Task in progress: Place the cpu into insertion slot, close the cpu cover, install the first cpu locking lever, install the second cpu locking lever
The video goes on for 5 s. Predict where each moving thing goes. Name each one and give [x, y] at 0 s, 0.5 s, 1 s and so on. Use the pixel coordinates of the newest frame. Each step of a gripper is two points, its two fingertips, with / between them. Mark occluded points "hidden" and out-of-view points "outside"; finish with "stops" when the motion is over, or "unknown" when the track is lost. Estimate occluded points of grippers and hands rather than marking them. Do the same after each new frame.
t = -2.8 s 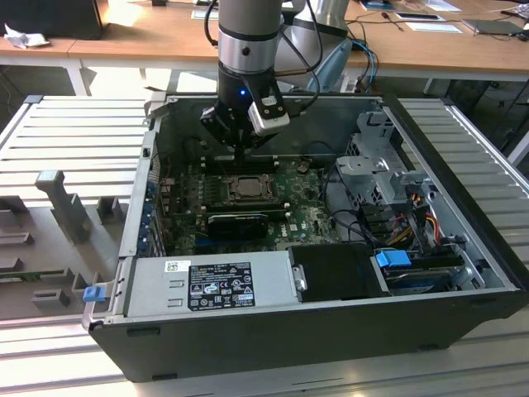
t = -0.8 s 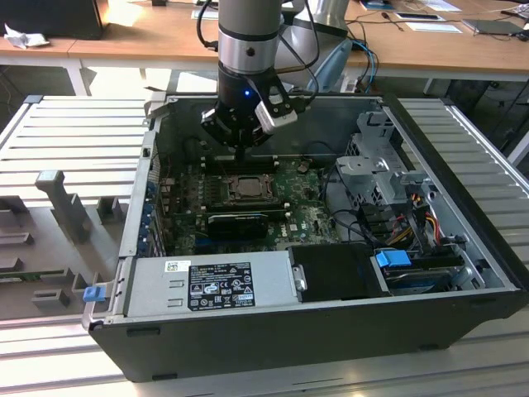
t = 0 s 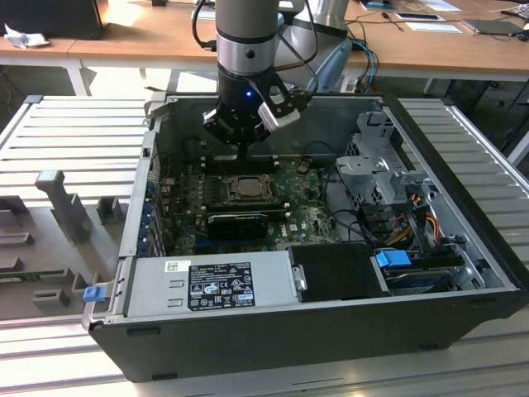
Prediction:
metal CPU locking lever: [222, 168] [222, 168] [222, 168] [222, 168] [222, 168] [222, 168] [222, 168] [222, 168] [222, 168] [236, 167] [245, 168]
gripper: [242, 160]/[241, 160] [233, 160]/[232, 160] [231, 164]/[230, 164] [225, 164]/[225, 164] [216, 165]/[216, 165] [208, 165]/[208, 165] [206, 163]/[206, 163] [206, 159]/[206, 159] [210, 156]/[209, 156] [220, 156]/[220, 156] [236, 156]/[236, 156]

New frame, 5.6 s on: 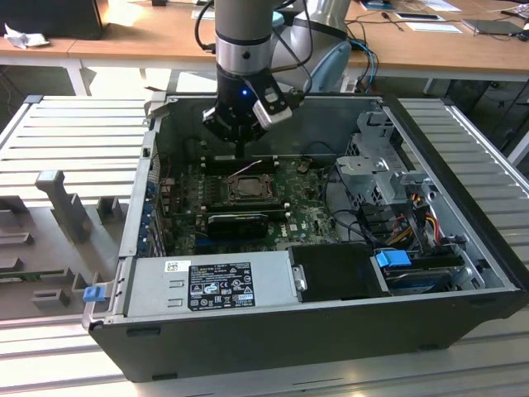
gripper: [240, 157]/[239, 157] [240, 157]/[240, 157] [242, 158]/[242, 158] [242, 156]/[242, 156] [242, 158]/[242, 158] [244, 162]/[243, 162] [245, 163]/[245, 163] [248, 164]/[247, 164] [250, 165]/[250, 165] [253, 167]/[253, 167] [254, 168]/[254, 168]

